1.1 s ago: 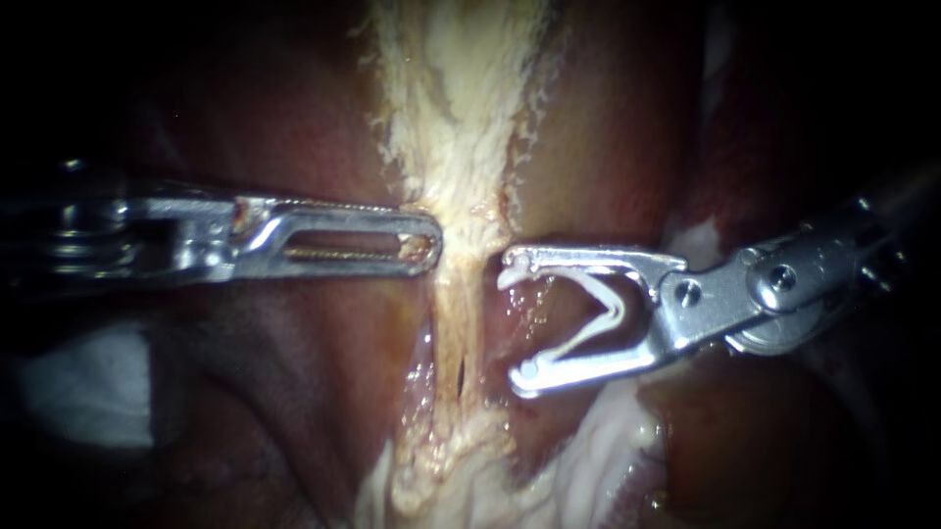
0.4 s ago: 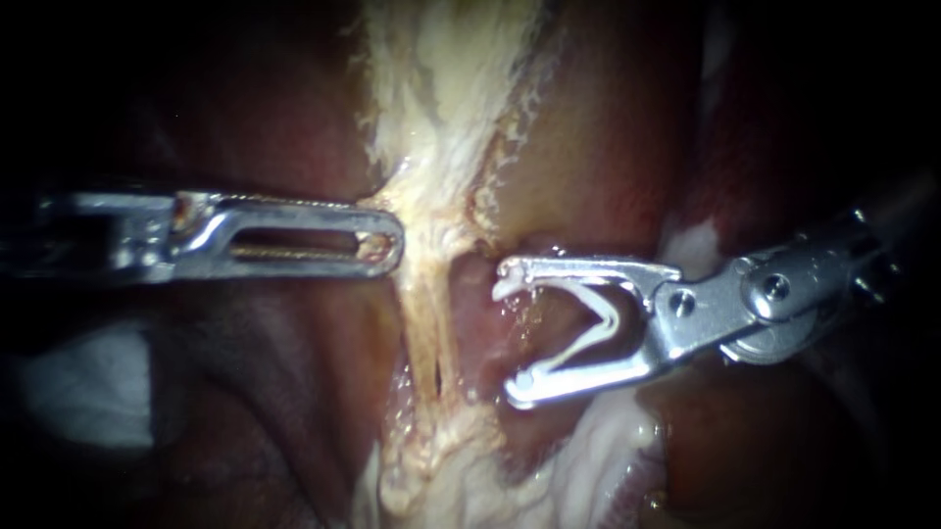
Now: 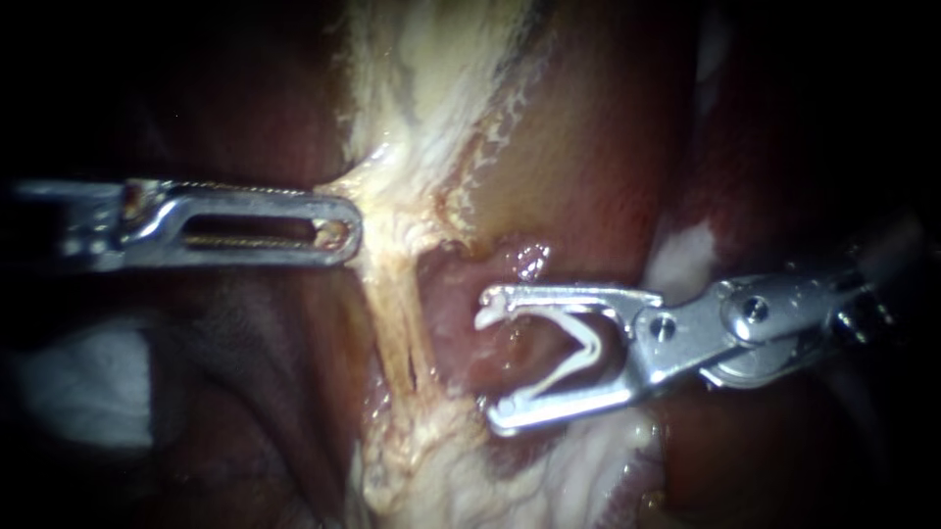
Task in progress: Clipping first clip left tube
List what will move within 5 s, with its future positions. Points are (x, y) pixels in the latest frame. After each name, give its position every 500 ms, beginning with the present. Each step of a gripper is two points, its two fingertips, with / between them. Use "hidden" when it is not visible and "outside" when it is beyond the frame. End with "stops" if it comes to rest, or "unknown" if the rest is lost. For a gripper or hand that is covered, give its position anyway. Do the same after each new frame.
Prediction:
white surgical clip: (545, 353) (493, 394) (468, 391) (457, 391) (447, 392) (435, 398) (423, 408) (412, 417) (400, 423) (389, 429) (382, 432)
left gripper: (360, 232)/(354, 223) (360, 229)/(354, 222) (362, 235)/(356, 226) (364, 238)/(358, 229) (367, 240)/(361, 231) (370, 241)/(364, 232) (373, 241)/(367, 232) (376, 240)/(370, 231) (379, 238)/(373, 229) stops
right gripper: (484, 297)/(493, 426) (432, 335)/(438, 454) (415, 338)/(419, 445) (405, 340)/(409, 446) (396, 343)/(399, 446) (387, 352)/(389, 455) (379, 365)/(377, 469) (368, 381)/(366, 474) (356, 399)/(355, 465) (343, 417)/(345, 455) (335, 428)/(338, 450)

